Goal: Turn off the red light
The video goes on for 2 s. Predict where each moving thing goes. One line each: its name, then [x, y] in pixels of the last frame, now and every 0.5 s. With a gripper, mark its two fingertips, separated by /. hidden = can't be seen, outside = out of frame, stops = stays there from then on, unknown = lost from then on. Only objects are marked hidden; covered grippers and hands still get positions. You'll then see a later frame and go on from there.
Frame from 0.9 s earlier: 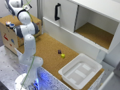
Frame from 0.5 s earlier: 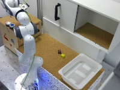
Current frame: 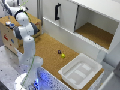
gripper: [17, 16]/[10, 18] [16, 15]/[9, 16] [11, 15]/[4, 16] [8, 16]/[3, 17] [7, 17]/[7, 17]

